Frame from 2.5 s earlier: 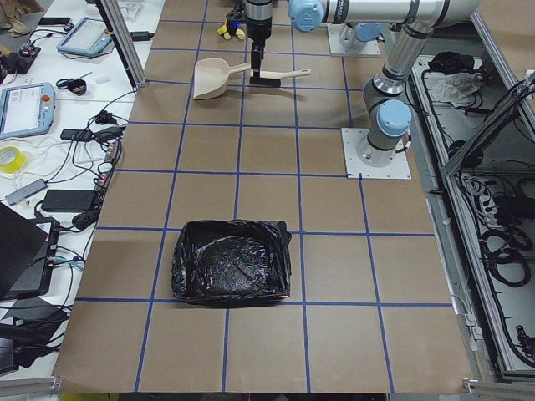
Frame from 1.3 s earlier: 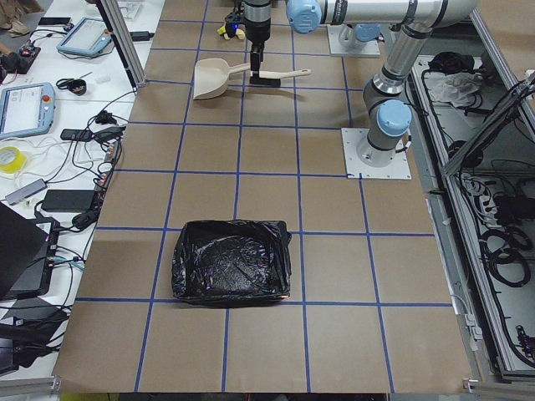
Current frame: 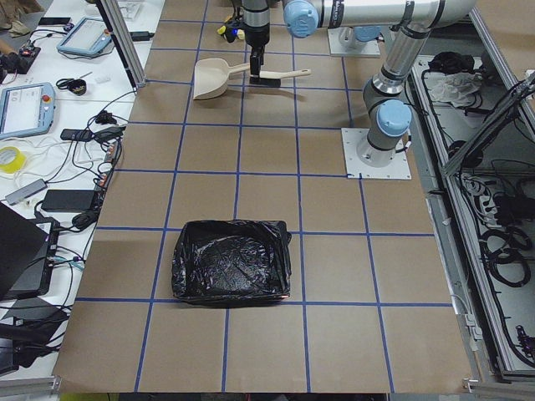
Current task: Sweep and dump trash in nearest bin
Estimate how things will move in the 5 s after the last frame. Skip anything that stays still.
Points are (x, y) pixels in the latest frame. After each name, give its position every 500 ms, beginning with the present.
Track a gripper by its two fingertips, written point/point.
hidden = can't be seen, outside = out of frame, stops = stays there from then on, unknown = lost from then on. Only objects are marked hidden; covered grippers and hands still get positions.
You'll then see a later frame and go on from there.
beige dustpan: (216, 77) (216, 77) (216, 77) (216, 77) (216, 77) (216, 77) (216, 77) (215, 78) (215, 79) (213, 77) (207, 65)
robot's left gripper: (257, 83)/(260, 67) (258, 85)/(261, 69) (266, 81)/(270, 64) (277, 74)/(281, 59) (288, 77)/(292, 62) (294, 76)/(297, 61) (296, 76)/(299, 62) (300, 82)/(302, 68) (301, 83)/(303, 70) stops
robot's right gripper: outside outside (235, 20)/(239, 9) (229, 47)/(232, 36) (232, 62)/(233, 51) (240, 72)/(238, 61) (246, 77)/(243, 65) (246, 76)/(244, 67) (246, 76)/(244, 68) (245, 75)/(245, 71) (237, 62)/(236, 58)

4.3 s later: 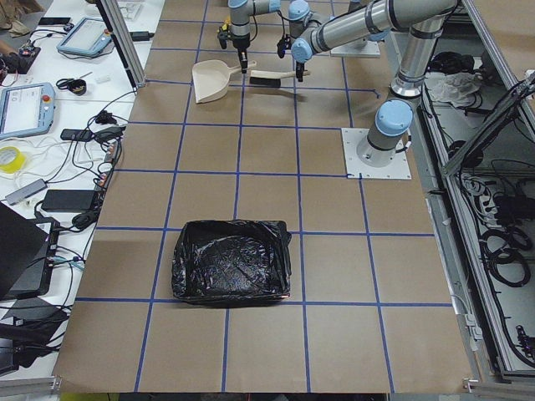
beige dustpan: (215, 79) (210, 72) (201, 47) (197, 22) (205, 10) hidden hidden hidden hidden hidden (237, 7)
beige hand brush with black bristles: (273, 78) (273, 78) (272, 77) (266, 73) (244, 59) (227, 49) (214, 43) (218, 41) (224, 40) (229, 39) (234, 38)
robot's left gripper: (301, 83)/(302, 73) (300, 84)/(301, 74) (299, 82)/(300, 75) (296, 76)/(296, 72) (276, 65)/(276, 61) (253, 55)/(253, 50) (242, 44)/(241, 40) (244, 40)/(243, 36) (251, 38)/(249, 35) (254, 38)/(253, 34) (260, 34)/(258, 31)
robot's right gripper: (245, 75)/(245, 71) (241, 69)/(240, 65) (231, 44)/(230, 39) (227, 12)/(225, 8) outside outside outside outside outside outside outside

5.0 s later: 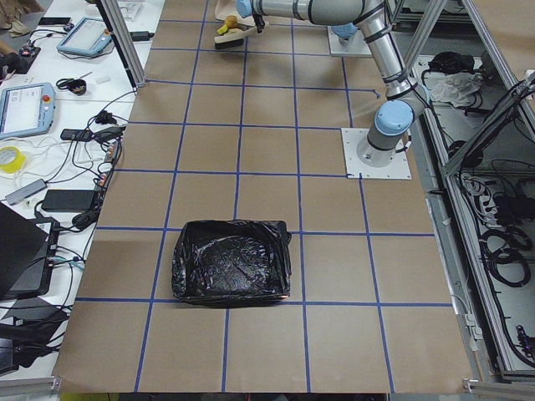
beige hand brush with black bristles: (234, 38) (234, 36) (234, 34) (235, 31) (239, 24) (244, 15) (249, 8) (246, 9) (243, 11) (236, 18) (227, 35)
yellow sponge piece: (222, 30) (223, 29) (223, 29) (222, 27) (221, 23) (224, 18) (227, 14) (224, 14) (222, 14) (219, 11) (217, 5)
orange-brown lump: (232, 22) (232, 22) (232, 22) (229, 20) (225, 16) (225, 15) (226, 13) (225, 12) (224, 11) (223, 8) (219, 3)
pale yellow curved scrap: (235, 33) hidden hidden hidden (234, 23) hidden hidden hidden hidden hidden (231, 3)
robot's left gripper: (260, 34)/(258, 31) (260, 31)/(259, 28) (260, 32)/(259, 28) (260, 28)/(258, 24) (264, 20)/(263, 16) (270, 9)/(269, 5) (276, 2)/outside outside (279, 1)/outside (262, 15)/(261, 11) (254, 35)/(253, 31)

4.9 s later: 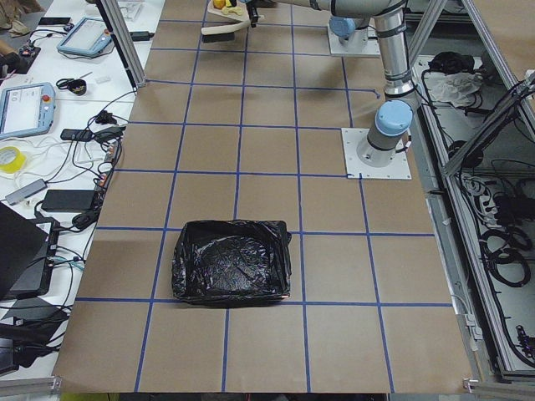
beige hand brush with black bristles: (224, 32) (238, 48) (251, 64) (263, 77) (268, 76) (272, 77) stops
robot's left gripper: (254, 30)/(253, 26) (263, 53)/(262, 49) (282, 69)/(281, 65) (292, 74)/(292, 70) (299, 75)/(299, 71) (299, 78)/(299, 73) (300, 79)/(300, 75) (301, 81)/(301, 77) (298, 80)/(298, 72) (286, 70)/(286, 56) (264, 67)/(263, 52)

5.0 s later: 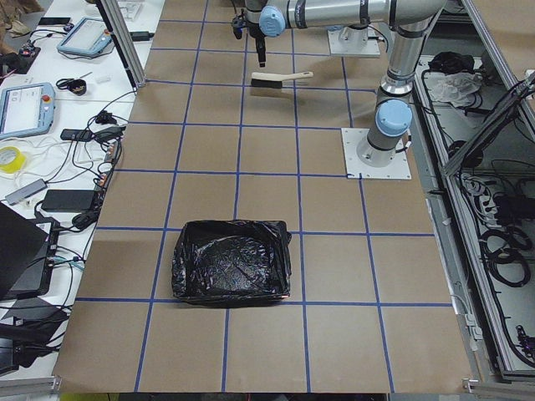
beige dustpan: hidden hidden hidden hidden hidden hidden (201, 10) (201, 33) (201, 56) (207, 65) (213, 73)
robot's left gripper: (264, 67)/(262, 52) (254, 75)/(255, 60) (250, 78)/(252, 63) (247, 82)/(249, 66) (247, 83)/(249, 67) (250, 81)/(252, 65) stops
robot's right gripper: outside outside outside outside outside outside outside (225, 30)/(223, 26) (232, 56)/(232, 51) (240, 71)/(240, 66) (245, 74)/(245, 69)

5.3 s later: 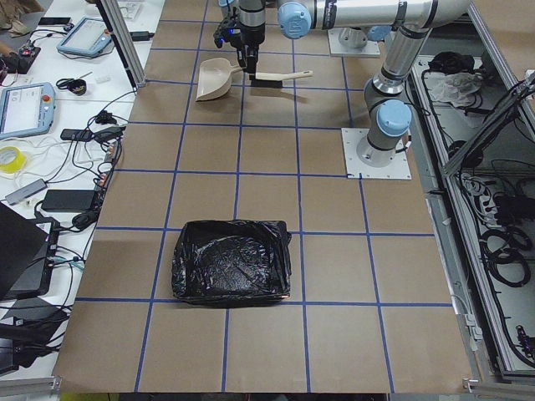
robot's right gripper: (247, 74)/(247, 69) (246, 74)/(246, 70) (246, 74)/(245, 70) (246, 74)/(246, 69) (245, 73)/(246, 69) (246, 74)/(246, 69) (246, 75)/(246, 67) (244, 73)/(245, 61) (233, 45)/(234, 33) (237, 7)/outside outside

